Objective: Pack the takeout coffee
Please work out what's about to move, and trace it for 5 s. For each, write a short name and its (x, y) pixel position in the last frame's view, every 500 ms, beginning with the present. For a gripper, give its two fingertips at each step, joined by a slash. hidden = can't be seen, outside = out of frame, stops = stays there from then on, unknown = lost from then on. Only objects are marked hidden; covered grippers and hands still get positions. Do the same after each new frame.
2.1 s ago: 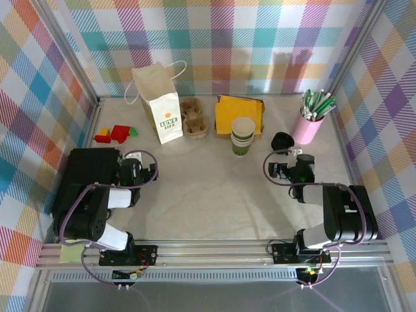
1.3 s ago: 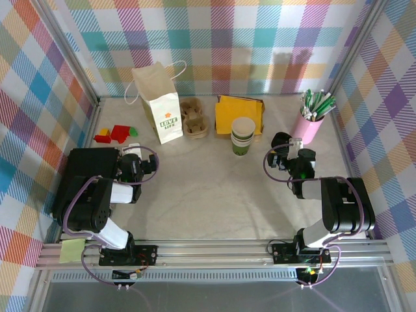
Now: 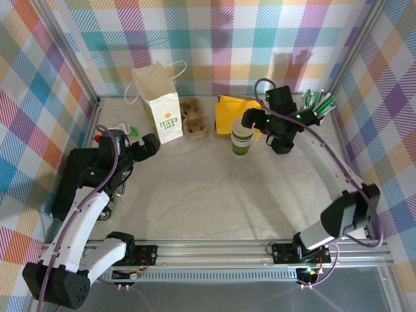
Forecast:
green paper cup: (242, 131) (242, 131) (242, 125) (237, 130) (230, 148) (223, 165) (221, 174) stops
robot's right gripper: (248, 121)/(268, 127) (249, 130)/(258, 133) (252, 127)/(253, 127) (252, 116)/(253, 116) (238, 158)/(238, 158) (232, 167)/(232, 167) (230, 168)/(234, 168) (241, 142)/(250, 142) (274, 133)/(284, 135) (274, 139)/(282, 141) (275, 135)/(282, 137)

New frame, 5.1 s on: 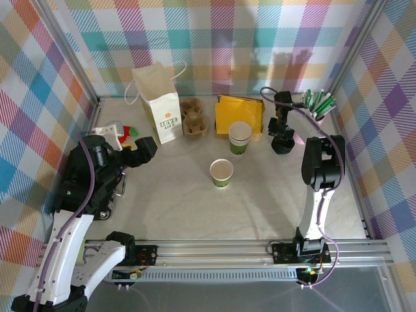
black plastic lid: (283, 141) (284, 140) (285, 140) (287, 135) (279, 128) (250, 132) (234, 138) (233, 137) (234, 142) (220, 136) (215, 137)
robot's left gripper: (133, 145)/(153, 140) (134, 145)/(154, 140) (134, 145)/(154, 140) (134, 145)/(154, 140) (137, 143)/(157, 139) (191, 146)/(209, 150) (219, 141)/(236, 150) (228, 141)/(236, 145) (230, 145)/(233, 146) (214, 139)/(216, 138) (207, 141)/(209, 139)
robot's right gripper: (275, 135)/(281, 137) (275, 134)/(280, 136) (275, 136)/(279, 137) (277, 134)/(279, 135) (274, 119)/(275, 120) (242, 124)/(243, 125) (228, 133)/(228, 134) (226, 132)/(227, 134) (229, 133)/(232, 137) (241, 135)/(250, 131) (220, 165)/(227, 152)

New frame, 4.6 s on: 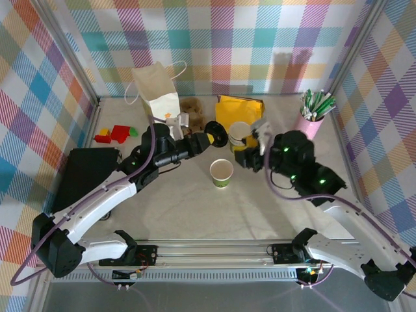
black plastic lid: (216, 134) (214, 138) (213, 139) (212, 139) (215, 139) (221, 140) (227, 153) (225, 163) (224, 168) stops
robot's left gripper: (210, 139)/(212, 138) (207, 141)/(209, 139) (208, 144)/(209, 142) (206, 144)/(207, 142) (204, 143)/(205, 140) (187, 143)/(195, 135) (183, 146)/(193, 141) (190, 150)/(199, 146) stops
robot's right gripper: (233, 148)/(242, 140) (219, 161)/(226, 149) (218, 154)/(222, 145) (217, 149)/(219, 147) (216, 146)/(217, 145) (225, 144)/(226, 144) (236, 154)/(237, 154) (234, 164)/(235, 164) (234, 168)/(235, 169) (233, 165)/(237, 171) (231, 165)/(236, 170)

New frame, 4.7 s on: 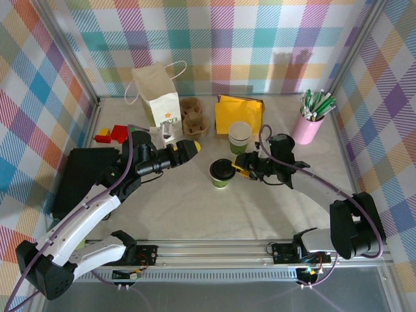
robot's left gripper: (190, 150)/(199, 146) (190, 151)/(199, 147) (189, 161)/(201, 158) (196, 163)/(210, 162) (202, 164)/(214, 164) (205, 165)/(215, 165) (205, 165)/(215, 165) (207, 166)/(215, 167) (208, 166)/(217, 167) (208, 167)/(217, 169) (205, 169)/(216, 171)

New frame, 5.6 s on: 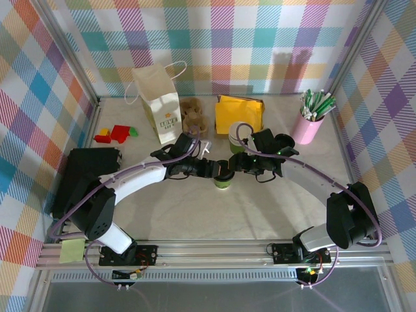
green paper cup: (223, 175) (224, 175) (224, 175) (224, 175) (224, 175) (224, 175) (224, 176) (224, 177) (241, 173) (262, 169) (286, 164)
black plastic lid: (223, 170) (224, 170) (224, 170) (224, 170) (224, 170) (224, 170) (224, 171) (224, 172) (241, 169) (263, 164) (288, 160)
robot's left gripper: (209, 170)/(218, 171) (210, 169)/(220, 171) (205, 163)/(216, 164) (174, 146)/(189, 147) (162, 151)/(178, 152) (163, 154)/(178, 154) stops
robot's right gripper: (230, 167)/(241, 169) (232, 166)/(243, 168) (231, 161)/(244, 162) (223, 162)/(238, 160) (217, 169)/(236, 164) (214, 171)/(234, 165) (214, 172)/(232, 166) (215, 175)/(233, 169) (217, 175)/(233, 168) (247, 166)/(263, 163) (282, 157)/(299, 159)

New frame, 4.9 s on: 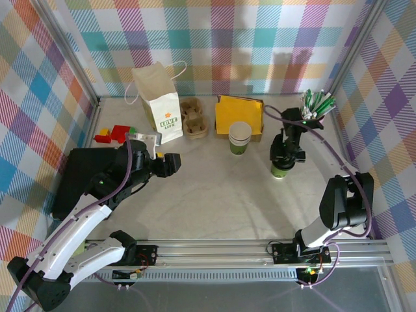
green paper cup: (281, 165) (303, 161) (309, 154) (309, 154) (309, 154) hidden hidden hidden hidden hidden hidden
black plastic lid: (283, 161) (305, 156) (312, 149) (312, 149) (312, 149) hidden hidden hidden hidden hidden hidden
robot's left gripper: (162, 155)/(178, 156) (161, 156)/(177, 157) (160, 154)/(177, 155) (162, 154)/(178, 155) (170, 149)/(186, 148) (182, 140)/(195, 137) (184, 135)/(193, 131) (184, 133)/(191, 130) (184, 129)/(191, 126) (185, 130)/(190, 128) (188, 127)/(188, 127)
robot's right gripper: (276, 158)/(293, 160) (300, 152)/(317, 157) (306, 144)/(324, 150) (305, 138)/(326, 145) (296, 121)/(315, 130) (263, 149)/(278, 153) (258, 150)/(273, 152) stops

